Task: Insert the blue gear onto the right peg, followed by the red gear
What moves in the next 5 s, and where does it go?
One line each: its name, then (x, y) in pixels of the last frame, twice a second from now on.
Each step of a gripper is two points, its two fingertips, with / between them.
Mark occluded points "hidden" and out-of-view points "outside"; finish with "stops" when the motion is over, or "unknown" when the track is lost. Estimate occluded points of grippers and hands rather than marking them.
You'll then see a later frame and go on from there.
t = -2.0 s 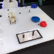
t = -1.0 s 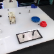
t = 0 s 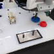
blue gear: (36, 19) (36, 19) (36, 19) (36, 19) (37, 19) (38, 18) (40, 16) (40, 18) (39, 22) (38, 28) (35, 31)
gripper: (31, 20)/(44, 17) (28, 25)/(41, 21) (27, 22)/(39, 19) (26, 23)/(38, 20) (28, 22)/(36, 20) (29, 21)/(38, 18) (30, 19)/(40, 16) (28, 22)/(39, 19) (26, 28)/(38, 25) (24, 35)/(36, 32) (22, 39)/(34, 36)

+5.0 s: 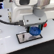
blue gear: (35, 31) (35, 30) (34, 30) (34, 30) (34, 30) (34, 30) (34, 29) (34, 29) (34, 30) stops
gripper: (22, 39)/(34, 36) (21, 39)/(34, 36) (21, 37)/(33, 34) (21, 38)/(33, 35) (21, 38)/(33, 35) (21, 38)/(33, 35) (21, 38)/(33, 35) (21, 36)/(33, 33) (21, 38)/(33, 35) (21, 38)/(33, 35) (21, 37)/(33, 34)

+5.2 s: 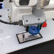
blue gear: (34, 30) (34, 30) (33, 30) (33, 31) (33, 31) (33, 31) (33, 30) (33, 30) (34, 30) (34, 31) (33, 33)
gripper: (21, 38)/(33, 35) (20, 38)/(32, 35) (20, 37)/(33, 34) (19, 38)/(31, 35) (19, 39)/(31, 36) (20, 38)/(32, 34) (20, 39)/(32, 35) (20, 39)/(32, 35) (21, 38)/(33, 34) (21, 39)/(33, 35) (21, 41)/(32, 37)

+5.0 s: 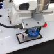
blue gear: (33, 33) (33, 34) (33, 34) stops
gripper: (21, 41)/(32, 37) (21, 42)/(32, 38) (21, 43)/(32, 39) (20, 38)/(37, 33) (23, 30)/(40, 25) (29, 24)/(44, 19) (33, 21)/(47, 17) (35, 24)/(49, 20) (34, 28)/(47, 24) (33, 29)/(47, 26) (34, 29)/(46, 26)

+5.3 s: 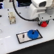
red gear: (44, 24) (46, 21) (47, 19) (45, 20) (40, 24) (36, 27) (34, 29) (34, 30) (34, 30) (34, 31) (34, 32)
gripper: (37, 29)/(44, 27) (38, 26)/(45, 24) (39, 23)/(46, 21) (34, 25)/(43, 23) (28, 29)/(36, 27) (25, 35)/(34, 33) (23, 38)/(32, 36) (22, 39)/(31, 36) (22, 38)/(31, 35) (22, 39)/(31, 37) (23, 40)/(31, 38)

